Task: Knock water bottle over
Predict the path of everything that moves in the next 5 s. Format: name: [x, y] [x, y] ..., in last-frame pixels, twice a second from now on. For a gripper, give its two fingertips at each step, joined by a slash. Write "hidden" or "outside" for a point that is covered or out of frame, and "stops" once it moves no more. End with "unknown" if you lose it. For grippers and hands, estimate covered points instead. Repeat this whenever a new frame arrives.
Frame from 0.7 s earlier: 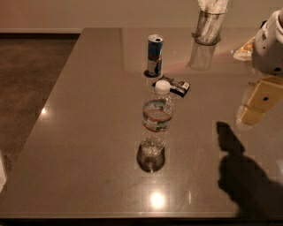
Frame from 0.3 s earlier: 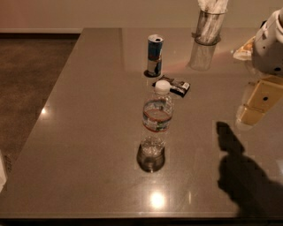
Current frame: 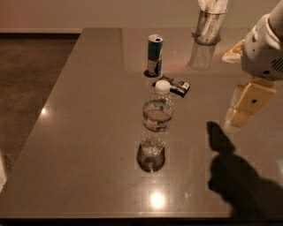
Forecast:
clear plastic water bottle: [157, 119] [157, 119] [157, 119] [156, 120] [156, 121] [159, 119] [172, 110] [184, 101] [192, 101] [199, 107] [203, 114]
robot gripper: [230, 129]/[224, 59] [209, 138]/[203, 69] [187, 144]/[181, 73] [168, 144]/[164, 78] [156, 136]/[154, 90] [151, 127]/[151, 95] [162, 116]/[160, 88] [172, 104]/[170, 81] [179, 103]/[177, 82] [183, 109]/[182, 89] [183, 120]/[182, 100]

